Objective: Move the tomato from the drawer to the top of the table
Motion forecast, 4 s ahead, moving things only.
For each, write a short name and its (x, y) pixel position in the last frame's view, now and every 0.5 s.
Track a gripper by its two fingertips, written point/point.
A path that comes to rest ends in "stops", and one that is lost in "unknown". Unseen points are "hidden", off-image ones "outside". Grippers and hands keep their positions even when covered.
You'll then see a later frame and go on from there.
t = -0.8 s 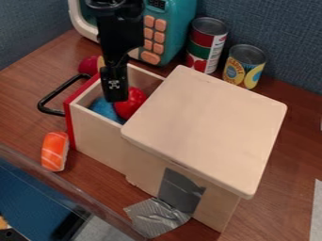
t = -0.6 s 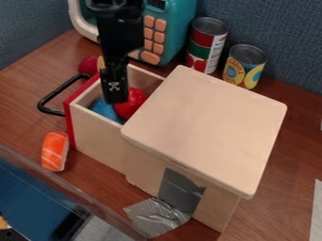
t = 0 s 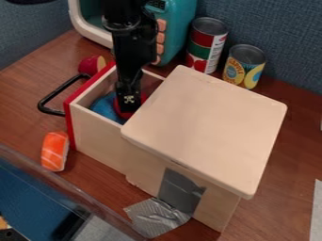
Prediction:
red tomato: (130, 103) (127, 99) (113, 86) (100, 72) (71, 66) (42, 63) (29, 67) (34, 72) (39, 75)
black robot gripper: (130, 111)/(140, 91) (127, 113)/(136, 94) (112, 101)/(121, 83) (97, 89)/(107, 72) (69, 81)/(78, 65) (42, 75)/(49, 60) (30, 78)/(37, 64) (36, 84)/(42, 69) (40, 89)/(47, 70)

